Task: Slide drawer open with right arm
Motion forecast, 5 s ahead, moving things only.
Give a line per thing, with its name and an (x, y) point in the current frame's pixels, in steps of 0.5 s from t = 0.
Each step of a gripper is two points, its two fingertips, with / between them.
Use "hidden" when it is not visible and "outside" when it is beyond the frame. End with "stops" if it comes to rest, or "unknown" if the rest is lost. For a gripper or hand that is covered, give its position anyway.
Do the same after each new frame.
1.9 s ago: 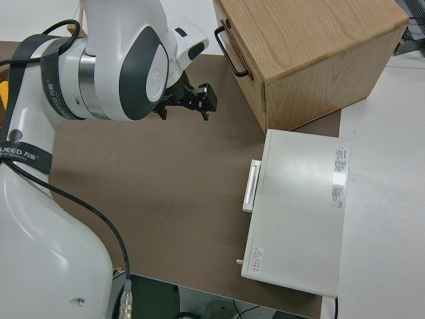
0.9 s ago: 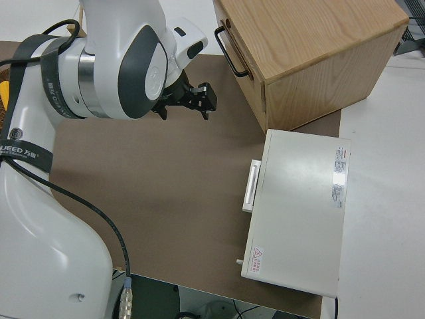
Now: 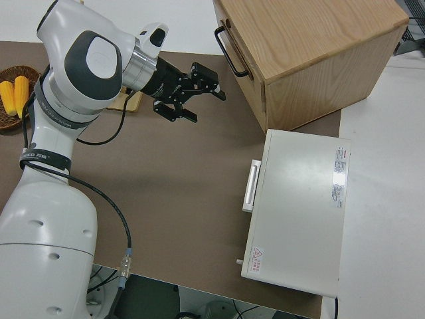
wooden drawer with black handle: (279, 41) (279, 41) (279, 41) (279, 41) (279, 41) (279, 41) (279, 41) (279, 41) (274, 43) (267, 46) (260, 49)
black two-finger gripper: (224, 98)/(196, 120) (225, 89)/(203, 114) (227, 81)/(211, 107) (229, 72)/(218, 101) (232, 62)/(226, 92) (235, 52)/(233, 82) (234, 46)/(233, 72) (233, 41)/(233, 62) (226, 45)/(226, 62) (218, 52)/(217, 65) (210, 59)/(209, 67)

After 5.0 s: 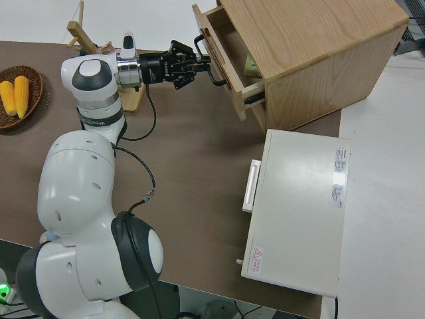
wooden drawer with black handle: (260, 49) (248, 53) (235, 59) (220, 65) (204, 71) (196, 74) stops
small green carton: (256, 62) (243, 68) (229, 73) (213, 81) (197, 88) (188, 92) stops
black two-finger gripper: (210, 59)/(209, 67) (196, 65)/(196, 73) (182, 71)/(182, 79) (166, 79)/(165, 86) (149, 86)/(149, 93) (138, 87)/(138, 98) (135, 83)/(134, 101) (131, 79)/(129, 105) (138, 85)/(127, 106) (146, 91)/(126, 108) (157, 96)/(129, 107)

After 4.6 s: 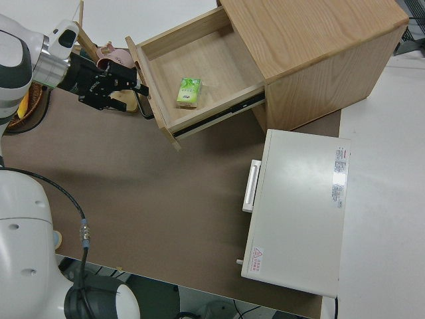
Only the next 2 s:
black two-finger gripper: (147, 92)/(126, 108) (159, 97)/(129, 107) (171, 102)/(133, 106) (178, 114)/(138, 114) (184, 125)/(142, 122)

